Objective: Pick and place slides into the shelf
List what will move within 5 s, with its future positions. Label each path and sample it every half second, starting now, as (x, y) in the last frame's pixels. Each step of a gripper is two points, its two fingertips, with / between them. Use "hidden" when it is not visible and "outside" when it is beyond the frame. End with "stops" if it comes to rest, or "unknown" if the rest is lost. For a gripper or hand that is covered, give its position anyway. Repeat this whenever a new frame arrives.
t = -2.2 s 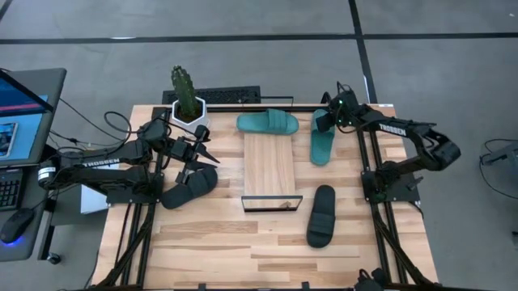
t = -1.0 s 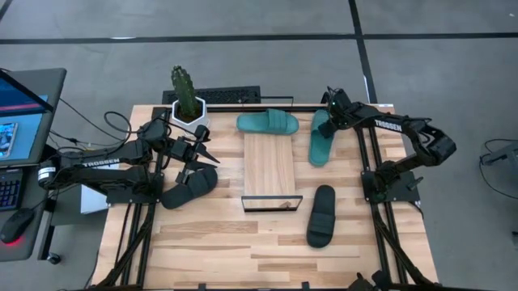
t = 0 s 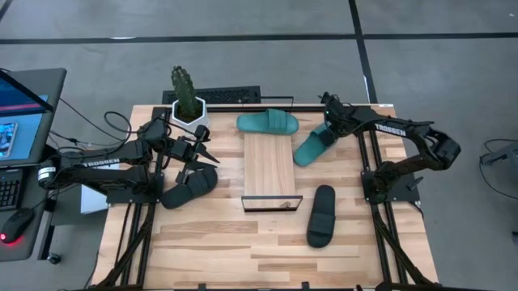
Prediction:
teal slide sandal: (315, 143) (316, 143) (316, 143) (316, 143) (316, 143) (316, 143) (316, 143) (316, 142) (322, 140) (327, 138) (327, 138)
robot's right gripper: (333, 130)/(337, 127) (337, 126)/(341, 123) (332, 124)/(338, 121) (332, 124)/(338, 120) (331, 126)/(336, 122) (330, 125)/(335, 121) (331, 126)/(336, 122) (334, 125)/(337, 124) (346, 120)/(347, 120) (350, 122)/(350, 122) (349, 118)/(349, 118)

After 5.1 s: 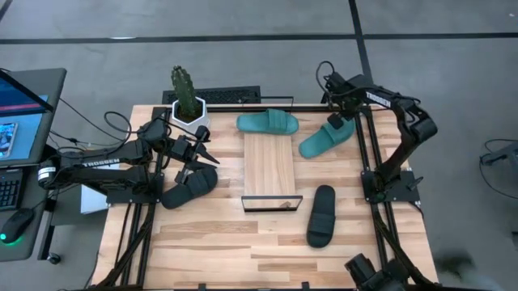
teal slide sandal: (327, 137) (328, 137) (328, 137) (332, 135) (338, 131) (345, 126) (347, 117) (344, 117) (348, 124) (359, 124) (359, 124)
robot's right gripper: (350, 118)/(350, 118) (352, 117)/(352, 117) (353, 118)/(353, 118) (356, 112)/(356, 112) (358, 108)/(358, 108) (360, 105)/(360, 105) (361, 98)/(361, 98) (357, 90)/(357, 90) (351, 92)/(351, 92) stops

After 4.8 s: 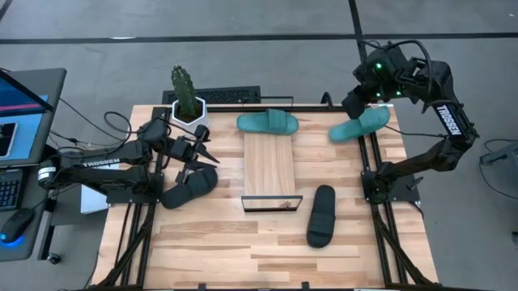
robot's left gripper: (219, 163)/(218, 166) (250, 141)/(251, 145) (271, 137)/(271, 141) (263, 151)/(263, 154) (241, 158)/(240, 161) (212, 160)/(212, 164) stops
robot's right gripper: (349, 94)/(349, 94) (348, 94)/(348, 94) (351, 92)/(351, 92) (334, 114)/(334, 114) (344, 121)/(344, 121) (346, 141)/(348, 137) (343, 146)/(345, 138) (340, 146)/(342, 139) (335, 144)/(339, 133) (338, 148)/(342, 138) (337, 146)/(340, 138)

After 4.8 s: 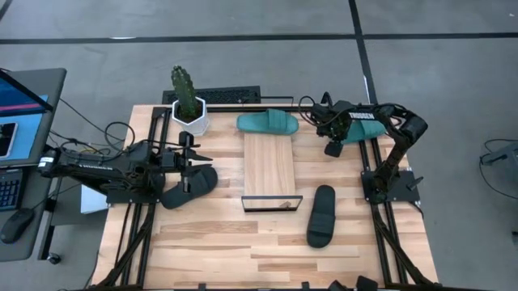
teal slide sandal: (357, 130) (356, 132) (355, 135) (350, 131) (343, 126) (336, 121) (323, 113) (310, 113) (304, 127) (296, 135) (289, 138)
robot's right gripper: (337, 148)/(341, 138) (340, 146)/(341, 143) (339, 148)/(339, 147) (337, 143)/(337, 143) (339, 132)/(339, 132) (324, 127)/(324, 127) (305, 116)/(305, 116) (297, 115)/(297, 115) (292, 127)/(292, 127) (283, 139)/(283, 139) (279, 141)/(279, 141)

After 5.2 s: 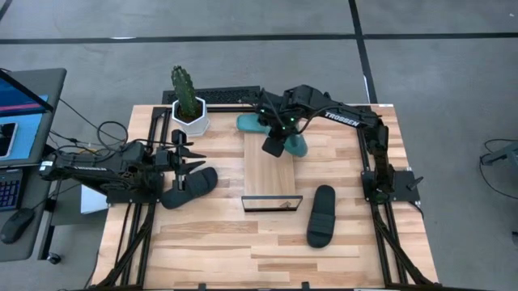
teal slide sandal: (287, 138) (282, 136) (280, 135) (279, 133) (278, 133) (278, 134) (260, 146) stops
robot's left gripper: (206, 157)/(206, 161) (207, 157)/(207, 161) (207, 157)/(207, 161) (207, 158)/(207, 161) (207, 158)/(207, 161) (207, 158)/(207, 161) (207, 158)/(207, 161) (209, 161)/(209, 164) (214, 149)/(215, 152) (207, 143)/(208, 145) (215, 145)/(215, 145)
robot's right gripper: (274, 140)/(274, 140) (268, 139)/(268, 139) (266, 136)/(266, 136) (264, 132)/(264, 132) (262, 132)/(262, 131) (262, 132)/(263, 129) (260, 132)/(262, 127) (271, 129)/(272, 129) (286, 107)/(286, 107) (322, 80)/(322, 80) (328, 89)/(328, 89)

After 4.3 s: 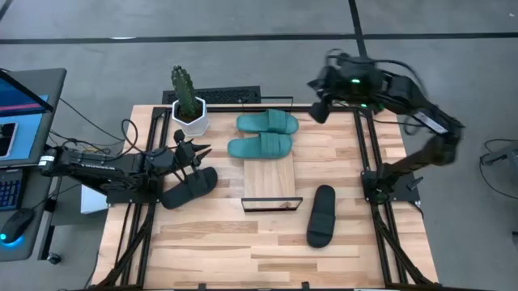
robot's left gripper: (211, 146)/(213, 149) (208, 143)/(208, 144) (226, 150)/(226, 150) (233, 150)/(233, 150) (235, 146)/(235, 146) (234, 144)/(234, 144) (234, 149)/(234, 149) stops
robot's right gripper: (308, 84)/(308, 84) (328, 86)/(328, 86) (327, 90)/(327, 90) stops

